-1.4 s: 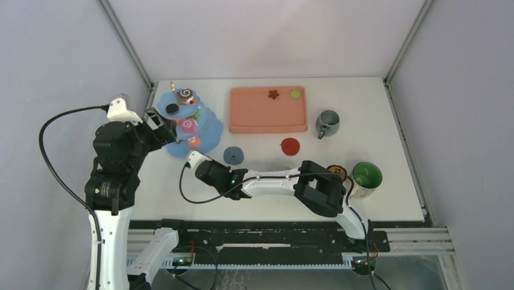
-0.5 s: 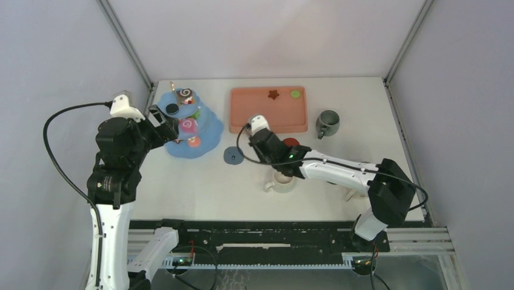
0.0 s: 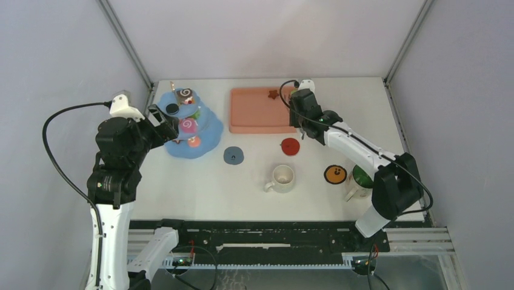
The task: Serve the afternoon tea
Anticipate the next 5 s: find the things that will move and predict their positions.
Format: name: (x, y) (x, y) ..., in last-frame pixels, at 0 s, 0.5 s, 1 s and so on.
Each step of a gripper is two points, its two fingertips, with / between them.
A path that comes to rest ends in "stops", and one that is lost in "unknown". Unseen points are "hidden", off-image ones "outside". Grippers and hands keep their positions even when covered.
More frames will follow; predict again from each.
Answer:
metal serving tongs: (299, 115) (297, 112) (296, 110) (295, 107) (294, 106) (294, 108) (286, 115) (266, 128) (237, 141) (228, 147) (226, 147)
round green cookie: (296, 94) hidden hidden hidden hidden hidden hidden (257, 113) (224, 127) (214, 136) (212, 137)
robot's right gripper: (292, 117)/(298, 117) (291, 113)/(297, 113) (295, 111)/(302, 111) (293, 107)/(301, 108) (292, 103)/(301, 104) (291, 107)/(299, 108) (288, 112)/(295, 112) (263, 129)/(270, 128) (236, 142)/(243, 139) (227, 149)/(233, 145) (223, 149)/(231, 144)

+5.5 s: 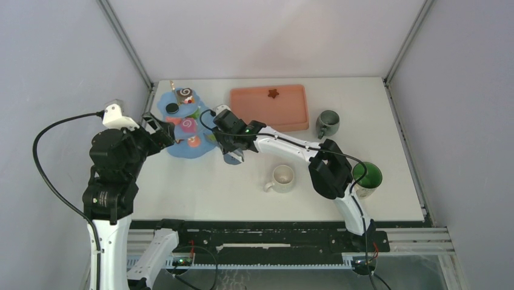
metal serving tongs: (225, 147) (230, 142) (241, 136) (282, 125) (322, 123) (358, 121) (351, 122) stops
white speckled mug: (282, 179) (282, 179) (282, 179) (282, 179) (282, 179) (282, 179) (282, 179) (282, 179) (282, 179) (281, 178) (266, 168)
robot's left gripper: (151, 131)/(172, 123) (150, 131)/(172, 123) (150, 132)/(172, 124) (151, 132)/(173, 124) (156, 130)/(177, 122) (171, 129)/(191, 123) (194, 131)/(216, 132) (228, 152)/(248, 162) (254, 171)/(271, 184) (264, 184)/(274, 194) (264, 184)/(267, 186)
robot's right gripper: (222, 148)/(230, 144) (222, 150)/(230, 145) (238, 143)/(242, 141) (291, 117)/(292, 117) (359, 108)/(360, 108) (353, 124)/(359, 127) (347, 114)/(364, 122) (323, 115)/(343, 121) (328, 133)/(348, 140) (338, 138)/(357, 147) (337, 137)/(354, 146)

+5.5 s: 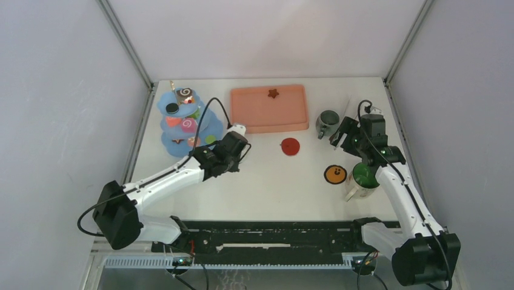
red coaster: (290, 147) (290, 147) (290, 147) (290, 147) (289, 147) (289, 147) (282, 146) (276, 147) (270, 151) (264, 154) (264, 154)
robot's left gripper: (231, 162)/(234, 162) (223, 157)/(226, 157) (227, 158)/(230, 158) (228, 159)/(231, 159) (226, 159)/(235, 159) (217, 155)/(232, 155) (212, 155)/(228, 155) (211, 155)/(227, 154) (211, 155)/(227, 154) (211, 155)/(227, 154) (215, 151)/(231, 151)
robot's right gripper: (331, 139)/(349, 146) (326, 141)/(344, 147) (299, 148)/(311, 150) (292, 143)/(304, 146) (292, 145)/(304, 147) (289, 143)/(300, 146) (280, 142)/(290, 143) (274, 136)/(284, 137) (266, 147)/(277, 148) (308, 137)/(321, 141) (327, 165)/(343, 172)

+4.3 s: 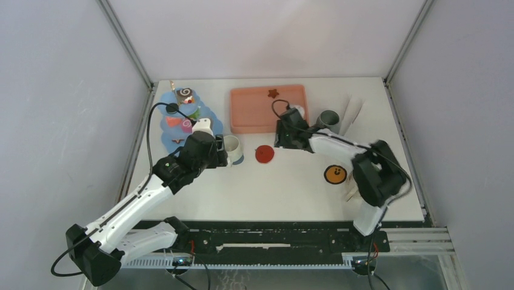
orange coaster with black rim: (335, 174) (335, 174) (335, 174) (334, 173) (333, 173) (328, 172) (314, 169) (297, 164) hidden hidden (294, 148)
robot's right gripper: (277, 143)/(289, 144) (329, 164)/(343, 170) (328, 167)/(345, 175) (328, 166)/(347, 175) (327, 166)/(346, 175) (321, 168)/(340, 174) (307, 168)/(326, 172) (290, 156)/(308, 159) (287, 170)/(302, 171) (289, 169)/(296, 170) (292, 161)/(299, 163)

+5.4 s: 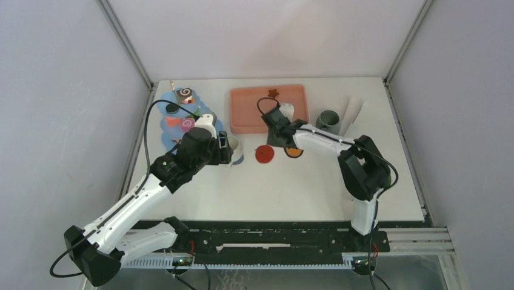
cream mug with green interior: (370, 182) (370, 182) (370, 182) (370, 182) (370, 181) (365, 175) (337, 150) (288, 147) (263, 145) stops
robot's left gripper: (216, 150)/(232, 151) (215, 151)/(231, 151) (215, 151)/(231, 151) (220, 151)/(235, 152) (223, 152)/(238, 153) (223, 152)/(239, 153) (211, 149)/(227, 148) (197, 146)/(213, 144) stops
robot's right gripper: (273, 141)/(280, 142) (281, 146)/(288, 147) (290, 145)/(299, 146) (338, 158)/(357, 169) (352, 182)/(368, 198) (359, 188)/(360, 190) (323, 161)/(326, 162) (269, 156)/(272, 155) (267, 158)/(270, 158) stops

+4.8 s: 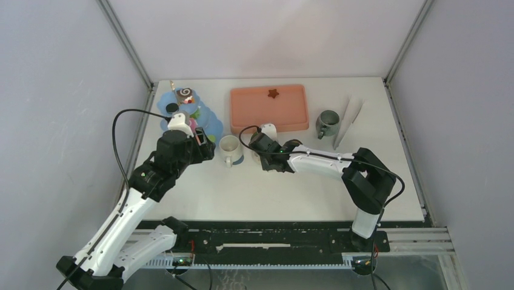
dark grey mug: (328, 123) (328, 123) hidden hidden hidden hidden (297, 143) stops
robot's right gripper: (268, 162)/(270, 161) (260, 157)/(275, 154) (303, 126)/(319, 129) (315, 133)/(330, 140) (321, 135)/(326, 138) (319, 140)/(320, 140) (300, 154)/(302, 154) (297, 157)/(299, 157) (294, 158)/(297, 158) (293, 153)/(302, 152) (307, 117)/(333, 121)

